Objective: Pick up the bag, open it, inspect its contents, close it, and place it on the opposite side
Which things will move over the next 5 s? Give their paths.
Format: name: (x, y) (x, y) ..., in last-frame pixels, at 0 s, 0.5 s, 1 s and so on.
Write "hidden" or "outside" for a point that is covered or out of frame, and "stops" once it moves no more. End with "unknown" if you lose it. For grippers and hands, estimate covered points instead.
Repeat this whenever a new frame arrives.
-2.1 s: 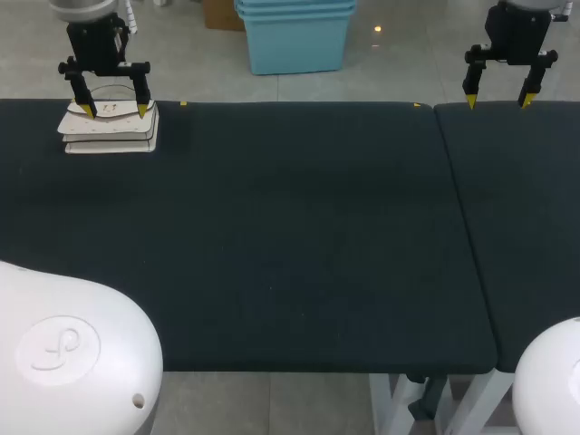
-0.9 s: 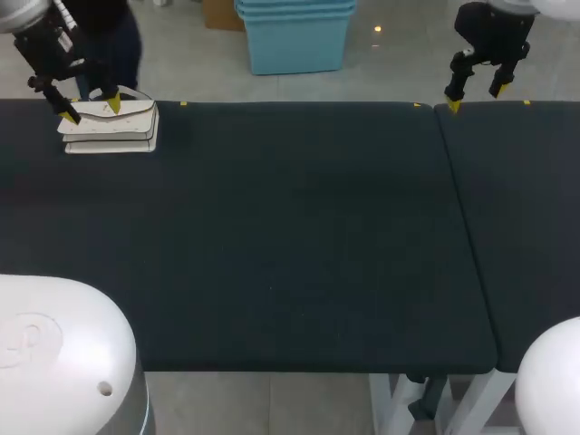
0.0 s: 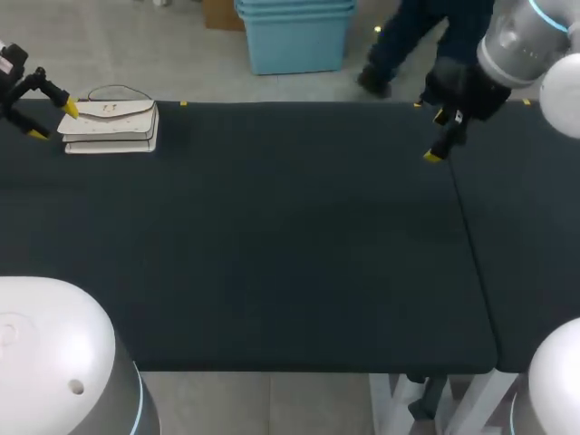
white handbag: (110, 125) (110, 125) (110, 125) (110, 125) (111, 125) (117, 132) (126, 146) (127, 149) (131, 152) (155, 167) (195, 182)
robot's left gripper: (57, 121) (39, 115) (35, 108) (49, 118) (61, 117) (73, 122) (83, 137) (81, 141) (86, 148) (107, 158) (155, 164)
robot's right gripper: (437, 136) (426, 150) (419, 150) stops

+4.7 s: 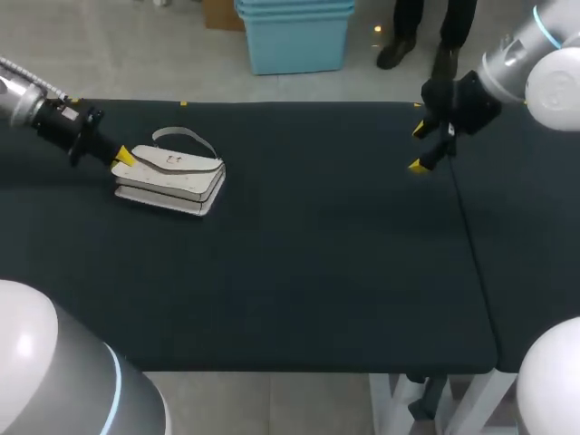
white handbag: (169, 177) (212, 185) (254, 195) (262, 197) (274, 194) (290, 190) (305, 187) (311, 186) stops
robot's left gripper: (127, 162) (170, 165) (215, 174) (219, 179) (235, 186) (253, 183) (262, 178) (271, 177) (265, 171) (256, 159) (255, 147)
robot's right gripper: (419, 149) (419, 149) (419, 149) (419, 149) (419, 149) (419, 149) (419, 149) (419, 149) (419, 149) (421, 146) (407, 136)

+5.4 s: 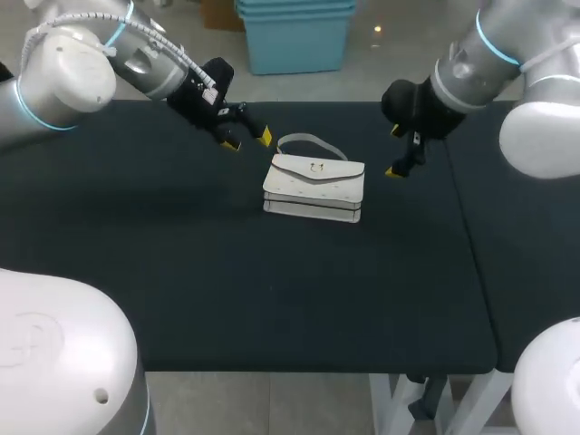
robot's left gripper: (249, 139) (248, 135) (249, 131) (245, 120) (253, 121) (260, 120) (263, 120) (275, 125) (275, 128) (275, 134) (275, 134)
robot's right gripper: (396, 150) (383, 156) (381, 158) (363, 168) (356, 180) (348, 187) (352, 193) (350, 192) stops

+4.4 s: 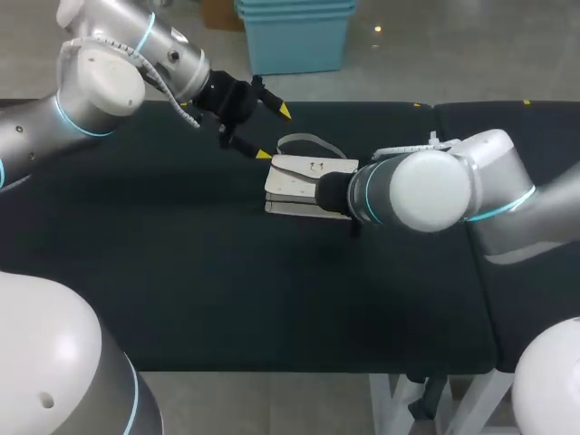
robot's left gripper: (275, 133) (275, 135) (277, 136) (278, 144) (273, 148) (281, 153) (282, 156) (285, 163) (294, 164) (293, 157) (290, 143)

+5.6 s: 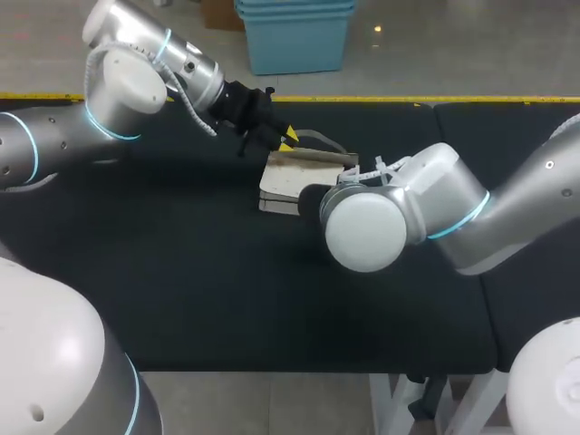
white handbag: (308, 181) (308, 181) (308, 181) (308, 179) (307, 177) (305, 172) (306, 165) (307, 161) (307, 158) stops
robot's left gripper: (290, 142) (292, 147) (300, 145) (303, 146) (303, 144) (302, 135) (304, 120) (303, 115) (306, 111) (299, 106) (299, 105)
robot's right gripper: (341, 198) (341, 198) (341, 198) (341, 198) (341, 198) (340, 197) (346, 182) (348, 171) (345, 150) (339, 135) (341, 131)

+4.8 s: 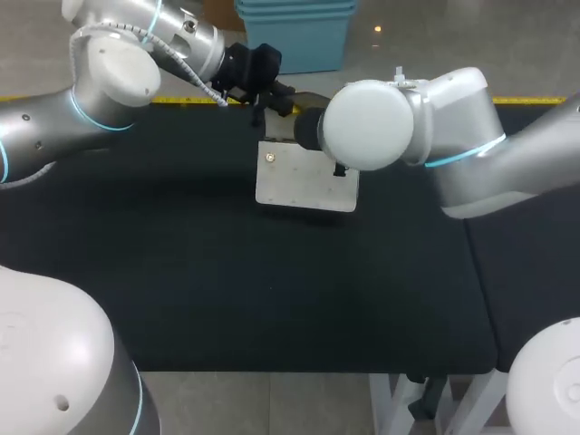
robot's right gripper: (341, 131) (339, 133) (336, 151) (338, 143) (337, 144) (335, 147) (335, 151) (338, 152) (331, 150) (341, 153) (340, 164)

